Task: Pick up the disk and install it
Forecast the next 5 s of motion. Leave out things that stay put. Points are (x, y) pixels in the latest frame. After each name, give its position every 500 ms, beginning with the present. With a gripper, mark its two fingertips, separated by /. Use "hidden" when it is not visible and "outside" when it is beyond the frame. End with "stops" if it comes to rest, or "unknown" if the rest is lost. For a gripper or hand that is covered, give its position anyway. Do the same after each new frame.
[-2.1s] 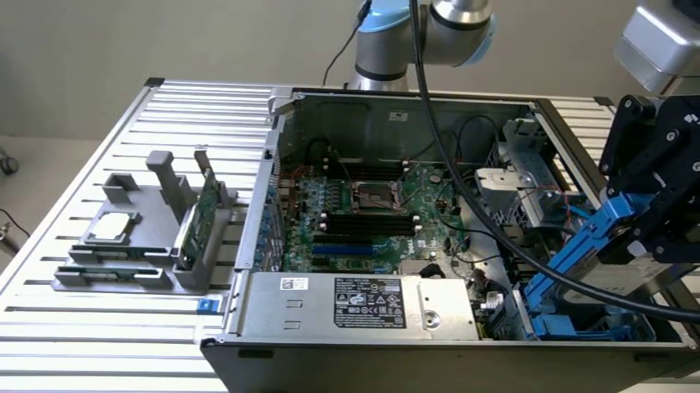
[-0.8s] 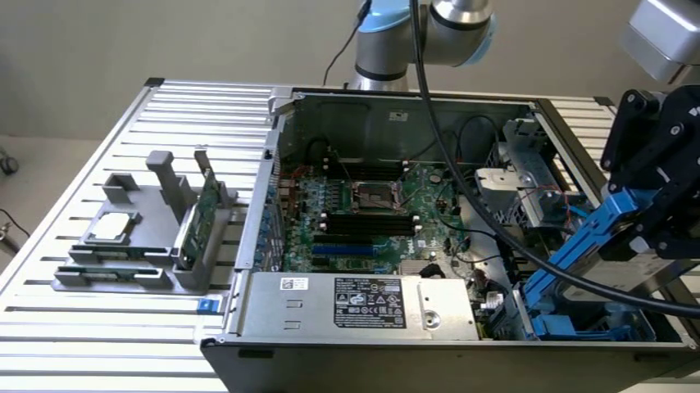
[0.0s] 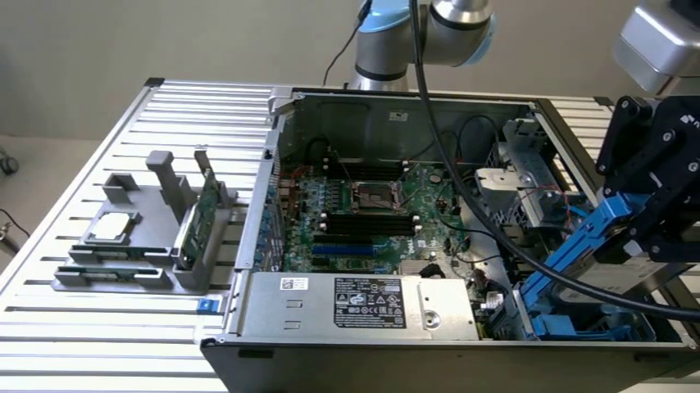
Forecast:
hard disk in blue caddy: (597, 266) (594, 269) (592, 271) (589, 273) (587, 275) (585, 276) (583, 278) (582, 279) (561, 309) (552, 321) (552, 321)
gripper: (588, 242)/(600, 266) (585, 243)/(597, 267) (582, 245)/(593, 269) (578, 248)/(589, 272) (576, 249)/(587, 273) (574, 250)/(584, 274) (570, 253)/(580, 276) (567, 254)/(577, 277) (562, 248)/(578, 285) (562, 247)/(578, 285) (571, 248)/(588, 286)

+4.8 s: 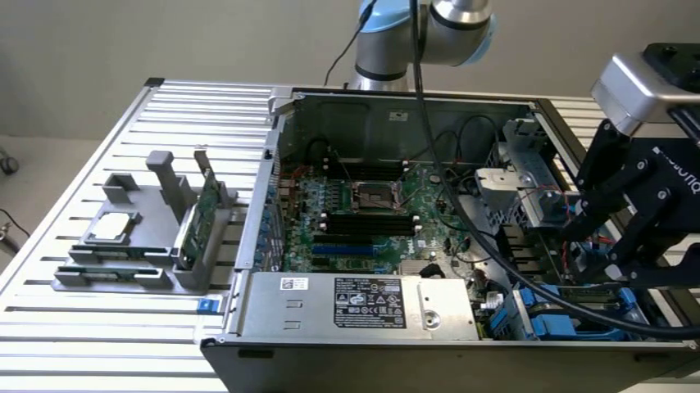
gripper: (567, 247)/(584, 286) (578, 252)/(592, 282) (583, 259)/(590, 275) (583, 259)/(590, 275) (583, 259)/(590, 275) (583, 259)/(590, 275) (583, 259)/(590, 275) (584, 258)/(590, 274) stops

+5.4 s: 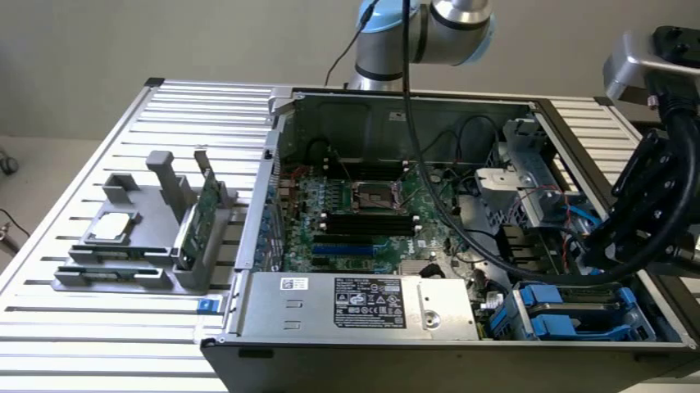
gripper: (590, 256)/(590, 270) (591, 256)/(590, 270) (593, 256)/(590, 269) (595, 256)/(591, 268) (596, 256)/(591, 268) (599, 255)/(593, 267) (602, 254)/(596, 265) (605, 252)/(598, 263) (606, 249)/(598, 260) (606, 246)/(597, 256) (606, 242)/(597, 252)

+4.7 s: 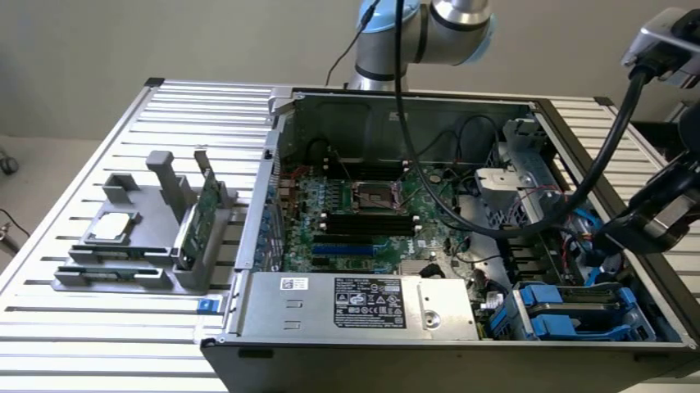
gripper: (606, 245)/(597, 254) (606, 241)/(597, 250) (607, 237)/(597, 246) (610, 239)/(599, 248) (611, 242)/(600, 251) (612, 245)/(601, 253) (614, 247)/(602, 255) (617, 250)/(604, 257) (621, 254)/(607, 259) (624, 257)/(609, 261) (626, 258)/(610, 261)

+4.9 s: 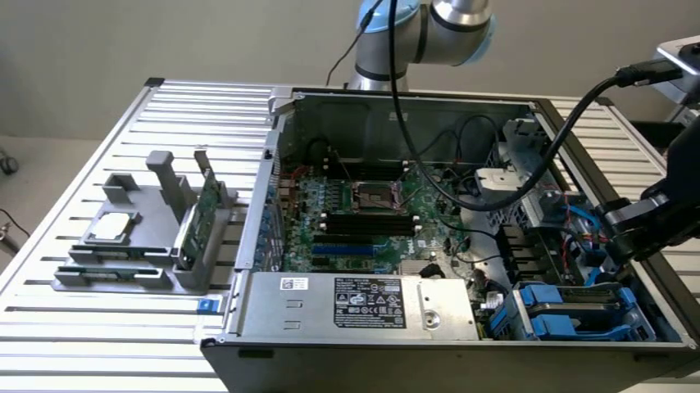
gripper: (626, 258)/(610, 261) (624, 255)/(608, 258) (620, 254)/(605, 257) (620, 256)/(604, 258) (617, 254)/(601, 256) (613, 247)/(596, 249) (618, 241)/(583, 245) (624, 242)/(581, 246) stops

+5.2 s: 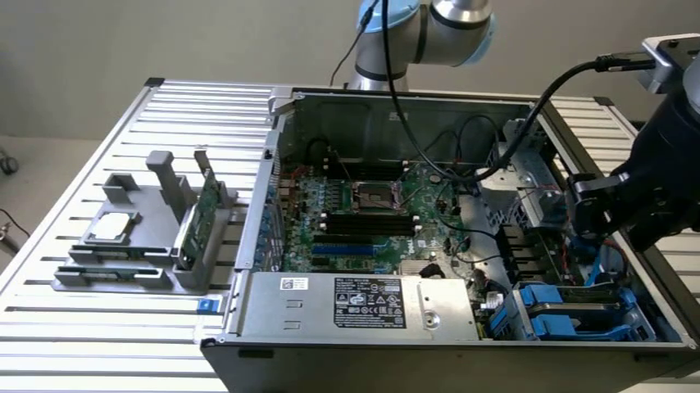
gripper: (626, 248)/(582, 249) (634, 252)/(588, 253) (641, 262)/(593, 262) (647, 269)/(598, 268) (663, 261)/(611, 260) (669, 275)/(617, 272) (666, 289)/(616, 286) (650, 298)/(624, 295) (647, 305)/(622, 301) (649, 310)/(623, 305) (646, 302)/(620, 296)

